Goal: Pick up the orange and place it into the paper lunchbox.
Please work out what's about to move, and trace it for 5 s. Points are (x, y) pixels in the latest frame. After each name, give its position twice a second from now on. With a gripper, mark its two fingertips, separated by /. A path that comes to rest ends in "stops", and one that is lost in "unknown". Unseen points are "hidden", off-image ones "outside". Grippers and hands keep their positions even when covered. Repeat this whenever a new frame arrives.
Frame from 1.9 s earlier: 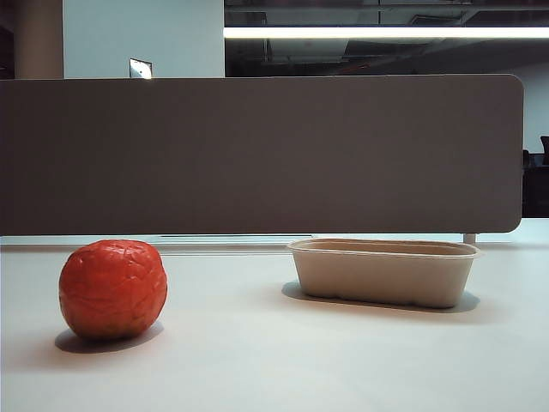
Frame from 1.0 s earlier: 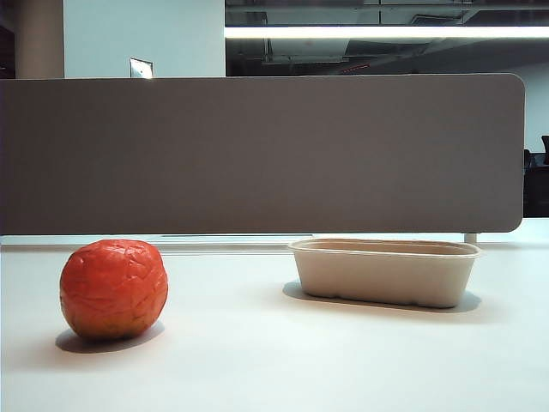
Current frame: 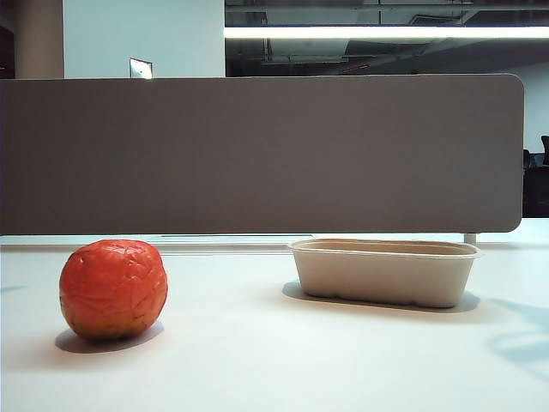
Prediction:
wrinkled orange: (113, 290) (113, 290) (113, 290) (113, 290) (117, 288) (147, 247) (208, 159) (283, 135) (356, 194) (387, 244) (389, 257)
robot's left gripper: outside outside (85, 118)/(128, 79) (102, 245)/(147, 242) (101, 294)/(146, 300) (131, 275)/(173, 269) (198, 167)/(242, 146) (259, 146)/(304, 121) (354, 198)/(406, 182) (327, 170)/(387, 154) (299, 142)/(304, 141)
robot's right gripper: outside outside outside outside outside outside outside outside (546, 2)/(546, 2) stops

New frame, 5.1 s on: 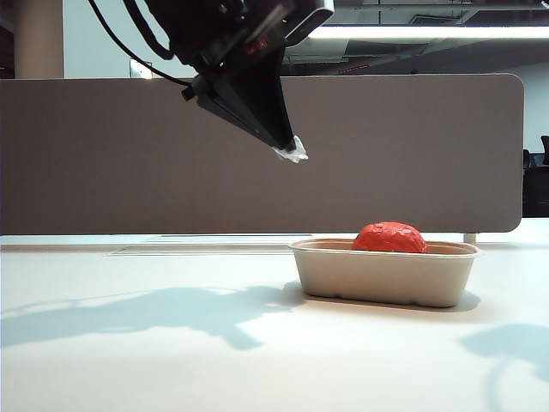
robot's left gripper: (286, 150)/(289, 148) (263, 96)/(267, 94) (126, 126)/(129, 124) outside outside outside stops
robot's right gripper: (547, 4)/(547, 4) outside (506, 81)/(506, 81) (510, 100)/(510, 100) (510, 99)/(510, 99) outside outside outside outside outside outside

